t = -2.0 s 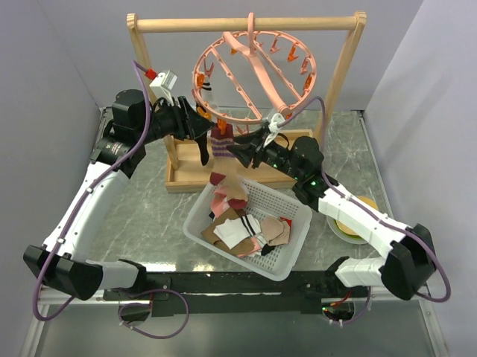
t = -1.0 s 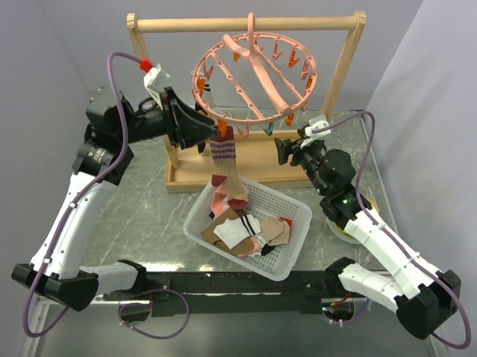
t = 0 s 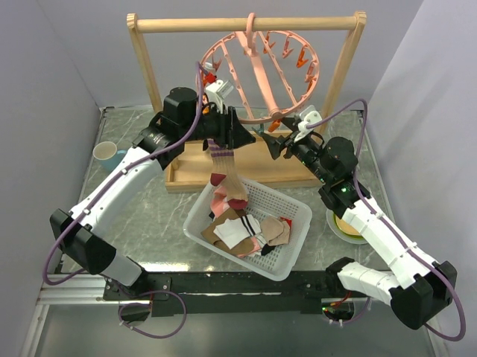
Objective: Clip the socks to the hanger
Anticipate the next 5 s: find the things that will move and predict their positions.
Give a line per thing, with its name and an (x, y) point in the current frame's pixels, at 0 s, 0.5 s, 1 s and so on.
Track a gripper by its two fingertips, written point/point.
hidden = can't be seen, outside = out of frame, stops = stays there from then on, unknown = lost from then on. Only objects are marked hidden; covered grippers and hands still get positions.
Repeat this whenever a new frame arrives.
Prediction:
pink round clip hanger: (259, 74) (260, 74) (258, 74) (261, 75) (264, 76) (266, 76) (264, 73) (262, 73) (260, 75) (252, 78) (250, 78)
tan sock with purple stripes and maroon toe: (227, 167) (227, 166) (222, 163) (221, 159) (220, 155) (220, 152) (220, 152) (220, 152) (219, 153) (215, 155) (213, 156)
black sock with white stripes: (206, 128) hidden (204, 121) (210, 115) (215, 108) (218, 104) (215, 104) (214, 105) (213, 106) (203, 107) (202, 106)
white sock with black stripes: (215, 86) (222, 84) (220, 78) (225, 80) (230, 82) (232, 83) (230, 82) (229, 83) (229, 86) (222, 86) (223, 86)
robot's left gripper: (247, 134)/(255, 139) (232, 128)/(242, 132) (220, 122)/(231, 124) (203, 102)/(214, 103) (207, 98)/(218, 99) (208, 99)/(218, 100) (207, 98)/(216, 99) (207, 98)/(216, 99) (203, 99)/(213, 100) (206, 112)/(213, 122) (216, 131)/(225, 136)
robot's right gripper: (262, 132)/(280, 118) (265, 134)/(283, 119) (256, 144)/(271, 129) (258, 144)/(274, 131) (257, 147)/(273, 132) (239, 158)/(251, 142) (239, 143)/(251, 128) (239, 133)/(246, 125) (242, 132)/(247, 126) (223, 134)/(229, 128) (221, 135)/(227, 130)

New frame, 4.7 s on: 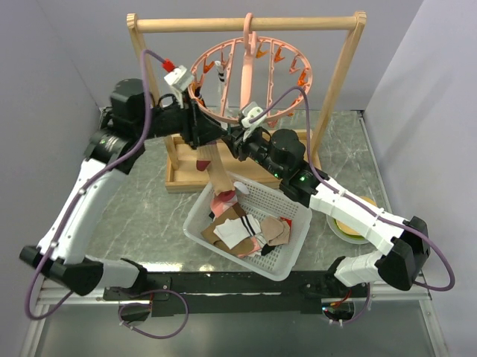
black sock with white stripes: (200, 106) (204, 106) (207, 106) (209, 105) (210, 103) (209, 102) (210, 102) (207, 101) (208, 98) (205, 96) (202, 99)
white sock with black stripes: (222, 86) (224, 86) (227, 86) (229, 85) (231, 84) (230, 83) (231, 83) (230, 83) (230, 79) (226, 77) (222, 78)
robot's left gripper: (219, 124)/(227, 132) (215, 129)/(224, 133) (217, 125)/(226, 129) (223, 126)/(226, 128) (222, 125)/(225, 126) (222, 124)/(224, 125) (222, 125)/(224, 126) (221, 124)/(223, 124) (219, 121)/(221, 122) stops
robot's right gripper: (220, 135)/(226, 130) (221, 135)/(227, 130) (219, 136)/(225, 131) (219, 137)/(225, 132) (217, 144)/(228, 133) (229, 143)/(236, 135) (223, 146)/(229, 139) (221, 141)/(226, 136) (215, 142)/(220, 136) (211, 144)/(218, 135) (211, 145)/(220, 134)

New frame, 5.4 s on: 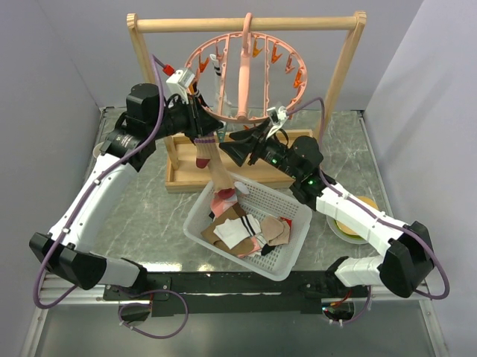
pink round clip hanger: (245, 75) (243, 74) (242, 74) (242, 74) (246, 77) (250, 79) (250, 79) (251, 79) (253, 78) (254, 78) (257, 80)
black sock with white stripes: (200, 104) (198, 104) (199, 104) (199, 104) (205, 104) (204, 109) (198, 114) (205, 106) (207, 105) (210, 101) (210, 102)
white sock with black stripes: (221, 81) (213, 80) (215, 80) (218, 80) (226, 83) (226, 85) (222, 85) (231, 85) (234, 84) (234, 84) (235, 88)
robot's left gripper: (220, 124)/(223, 124) (220, 124)/(222, 124) (220, 125)/(223, 126) (221, 125)/(223, 126) (213, 124)/(224, 127) (213, 124)/(224, 127) (210, 123)/(230, 128) (217, 124)/(225, 126) stops
robot's right gripper: (220, 143)/(230, 134) (224, 141)/(233, 134) (220, 138)/(227, 133) (219, 137)/(222, 135) (220, 137)/(224, 135) (220, 136)/(224, 134) (218, 136)/(222, 134) (217, 136)/(221, 134) (217, 136)/(221, 134) (219, 137)/(227, 133) (245, 165)/(256, 159)

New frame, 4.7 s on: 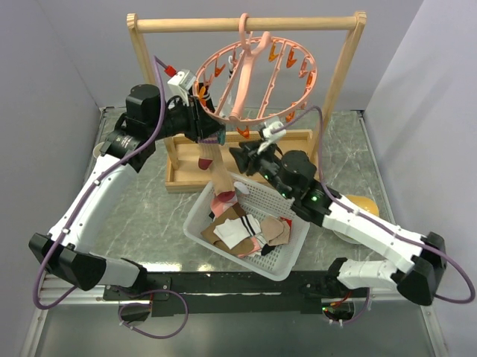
pink round clip hanger: (253, 78) (260, 82) (265, 85) stops
white sock with black stripes: (238, 231) (238, 231) (238, 231) (236, 231) (234, 226) (233, 221) (233, 221) (233, 222) (233, 223) (230, 198) (220, 177)
tan sock with purple stripes and maroon toe: (214, 155) (215, 152) (216, 139) (216, 125) (216, 126) (215, 126) (214, 130) (213, 132) (212, 134) (211, 132) (214, 135)
black sock with white stripes: (206, 103) (213, 101) (233, 108) (233, 108) (232, 108) (232, 108) (231, 108) (229, 109) (228, 109) (225, 109) (224, 111)
white sock with black stripes: (230, 85) (239, 91) (266, 100) (265, 100) (263, 100) (262, 100) (260, 100) (259, 100) (258, 100) (256, 100) (252, 99)
robot's left gripper: (221, 125)/(224, 127) (221, 119)/(224, 122) (211, 106)/(214, 108) (214, 108)/(216, 110) (214, 109)/(217, 111) (215, 111)/(218, 113) (216, 112)/(218, 114) (216, 112)/(218, 114) (216, 114)/(218, 116) (217, 114)/(219, 116) (223, 120)/(225, 121)
robot's right gripper: (230, 148)/(239, 143) (251, 189)/(263, 181) (253, 232)/(266, 225) (244, 242)/(259, 238) (243, 225)/(256, 225) (243, 216)/(255, 218) (239, 206)/(252, 208) (240, 204)/(252, 207) (248, 208)/(249, 208) (234, 186)/(234, 186) (220, 165)/(220, 165)

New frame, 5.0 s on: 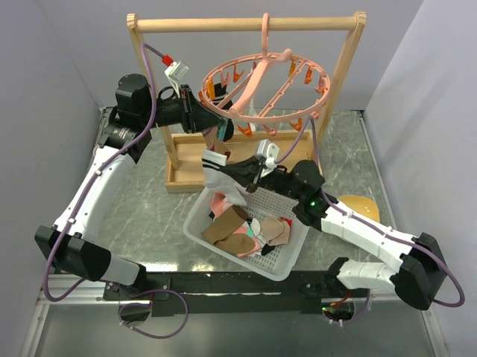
white sock with black stripes: (220, 178) (221, 171) (222, 170) (222, 170) (222, 170) (224, 168) (223, 169) (222, 170) (223, 167) (224, 161) (225, 158)
robot's right gripper: (221, 166)/(221, 166) (223, 157)/(223, 157) (225, 152)/(225, 152) (223, 152)/(223, 152) (224, 154)/(224, 154) (226, 152)/(226, 152) (226, 153)/(226, 153) (226, 153)/(226, 153) (227, 148)/(227, 148) (227, 142)/(227, 142) (227, 139)/(227, 139)

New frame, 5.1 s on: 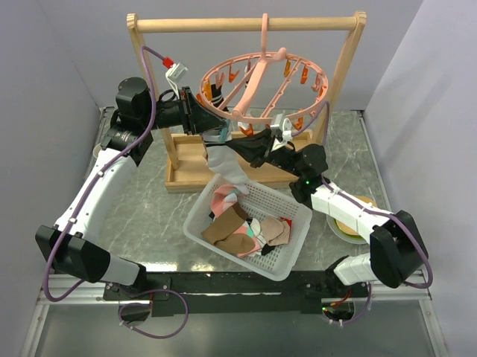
pink round clip hanger: (263, 85) (265, 85) (266, 84) (266, 80) (270, 80) (271, 76) (266, 74) (277, 76) (272, 79) stops
white sock with black stripes: (224, 159) (225, 162) (226, 164) (229, 163) (237, 161) (241, 160) (237, 156) (224, 142) (224, 144) (227, 145) (235, 146)
tan sock with purple stripes and maroon toe: (212, 138) (212, 138) (212, 138) (216, 138) hidden hidden (215, 129) (216, 115) hidden (208, 130) (210, 132)
black sock with white stripes: (220, 110) (221, 110) (221, 109) (224, 104) (225, 105) (223, 105) (220, 98) (246, 90) (232, 96) (223, 97) (220, 99)
white sock with black stripes: (247, 99) (246, 99) (245, 98) (247, 90) (250, 89) (244, 82) (240, 74) (280, 87) (260, 93) (251, 92) (250, 86)
robot's left gripper: (225, 122)/(226, 123) (225, 121)/(226, 123) (221, 121)/(229, 130) (215, 122)/(224, 130) (250, 162)/(248, 172) (249, 146)/(261, 153) (227, 126)/(248, 130) (208, 118)/(230, 119) (200, 113)/(223, 115) (212, 122)/(226, 133) (251, 143)/(254, 156)
robot's right gripper: (227, 140)/(227, 140) (229, 143)/(229, 143) (228, 144)/(228, 144) (227, 147)/(231, 139) (238, 155)/(255, 137) (271, 161)/(295, 144) (288, 160)/(316, 150) (278, 149)/(305, 137) (270, 145)/(294, 131) (269, 144)/(288, 133) (266, 141)/(281, 132)

